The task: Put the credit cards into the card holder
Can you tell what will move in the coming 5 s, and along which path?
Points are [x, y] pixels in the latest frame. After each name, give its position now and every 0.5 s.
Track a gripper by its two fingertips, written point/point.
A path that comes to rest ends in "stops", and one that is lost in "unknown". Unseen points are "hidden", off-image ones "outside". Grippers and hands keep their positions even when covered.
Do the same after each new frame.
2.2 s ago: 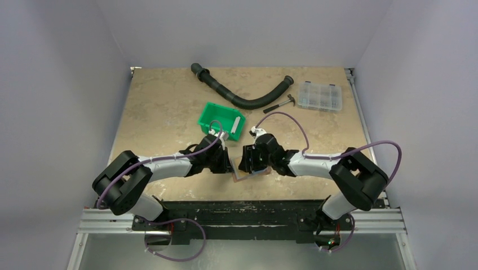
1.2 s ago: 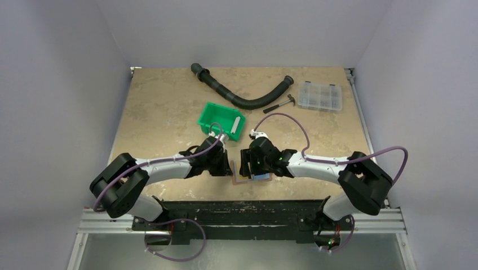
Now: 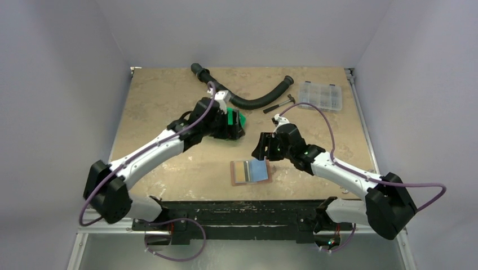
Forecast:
gold credit card: hidden hidden hidden hidden [240, 128] [238, 121] [235, 113] [235, 134] [243, 175] stops
robot's left gripper: [227, 132]/[243, 133] [228, 125]/[246, 128] [235, 126]/[249, 128] [239, 126]/[246, 127] [240, 124]/[243, 124] [239, 122]/[240, 122] [235, 103]/[235, 103] [234, 138]/[235, 138] [242, 172]/[242, 172] [239, 173]/[239, 173] [243, 170]/[243, 170]
robot's right gripper: [252, 154]/[263, 153] [253, 159]/[263, 158] [253, 159]/[263, 158] [252, 158]/[262, 157] [252, 159]/[262, 158] [252, 159]/[261, 159] [252, 160]/[261, 160] [256, 169]/[263, 169] [260, 171]/[263, 172] stops

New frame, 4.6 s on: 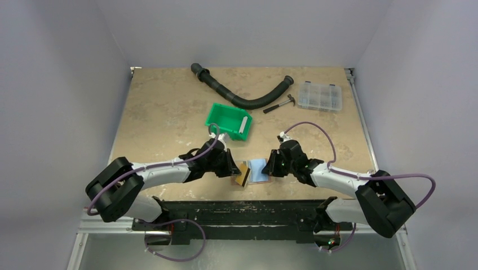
gold credit card: [243, 175] [245, 173] [246, 171] [246, 170] [247, 169] [247, 170] [248, 170] [251, 171] [257, 169] stops
robot's left gripper: [240, 173]/[240, 173] [243, 169]/[243, 169] [243, 172]/[243, 172] [244, 169]/[244, 169] [244, 169]/[244, 169] [245, 169]/[245, 169] [245, 170]/[245, 170] [249, 171]/[249, 171] [255, 170]/[257, 169] [248, 169]/[258, 168] [254, 173]/[255, 173]

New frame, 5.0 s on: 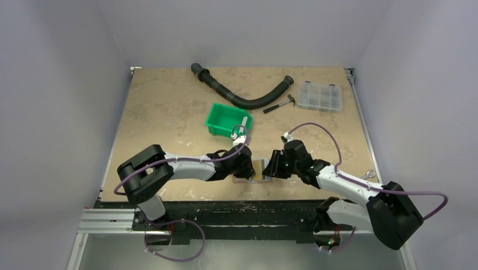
gold credit card: [258, 169] hidden hidden hidden [243, 170] stops
robot's left gripper: [254, 173]/[255, 173] [254, 173]/[254, 173] [246, 168]/[252, 168] [218, 138]/[234, 137] [236, 126]/[254, 129] [238, 124]/[255, 126] [244, 124]/[257, 125] [247, 122]/[252, 123] [246, 123]/[249, 123] [240, 124]/[253, 125] [245, 126]/[253, 126]
robot's right gripper: [263, 172]/[268, 173] [261, 171]/[266, 172] [253, 167]/[257, 167] [237, 172]/[243, 174] [252, 153]/[262, 153] [258, 159]/[268, 160] stops

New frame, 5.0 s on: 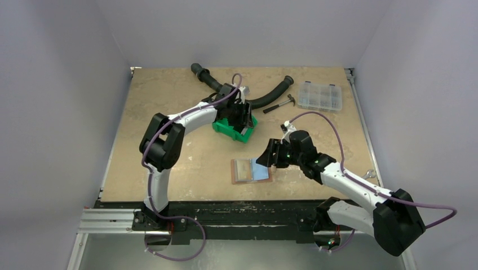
black credit card: [240, 127] [243, 127] [244, 123] [246, 121] [249, 122] [250, 127] [256, 137] [261, 155] [261, 171] [259, 170] [256, 170]
robot's left gripper: [245, 126]/[253, 126] [248, 123]/[249, 123] [241, 112]/[241, 112] [244, 99]/[244, 99] [247, 120]/[247, 120] [247, 119]/[247, 119] [248, 134]/[250, 134] [243, 162]/[244, 162] [244, 171]/[244, 171] stops
robot's right gripper: [257, 160]/[266, 161] [257, 160]/[266, 161] [256, 160]/[266, 161] [250, 143]/[256, 144] [256, 129]/[258, 131] [257, 130]/[258, 131] [260, 135]/[260, 135] [267, 160]/[267, 160] [266, 170]/[266, 170] [262, 169]/[262, 169] [261, 170]/[261, 170]

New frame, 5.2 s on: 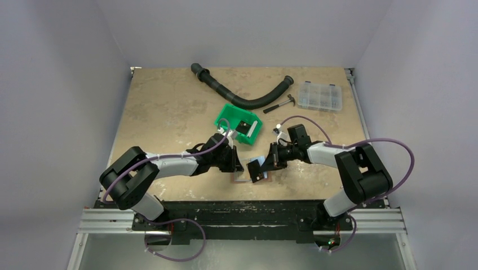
black credit card: [255, 171] [252, 165] [250, 165] [249, 167] [244, 171] [241, 172] stops
robot's left gripper: [242, 169]/[243, 169] [241, 170]/[242, 170] [238, 170]/[241, 170] [228, 171]/[229, 171] [232, 170]/[233, 170] [232, 170]/[232, 170] [232, 174]/[232, 174] [232, 174]/[232, 174] [231, 177]/[231, 177] [225, 163]/[231, 164] [241, 128]/[257, 130]
robot's right gripper: [260, 170]/[260, 170] [256, 163]/[256, 163] [255, 165]/[255, 165] [254, 166]/[254, 166] [248, 171]/[248, 171] [246, 170]/[246, 170] [247, 169]/[248, 170] [249, 168]/[253, 169] [244, 173]/[246, 173] [247, 165]/[251, 166] [263, 153]/[268, 154]

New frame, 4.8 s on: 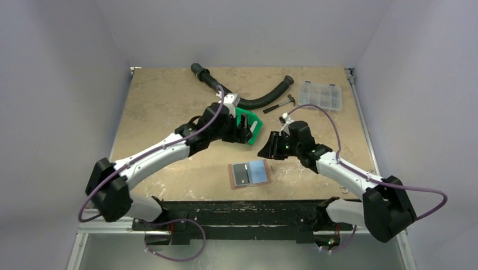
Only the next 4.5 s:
robot's left gripper: [236, 133]/[251, 135] [245, 126]/[262, 129] [250, 130]/[263, 133] [254, 128]/[260, 129] [255, 126]/[260, 127] [252, 126]/[263, 128] [252, 130]/[265, 131] [258, 126]/[263, 126] [252, 126]/[262, 127] [253, 130]/[264, 130]

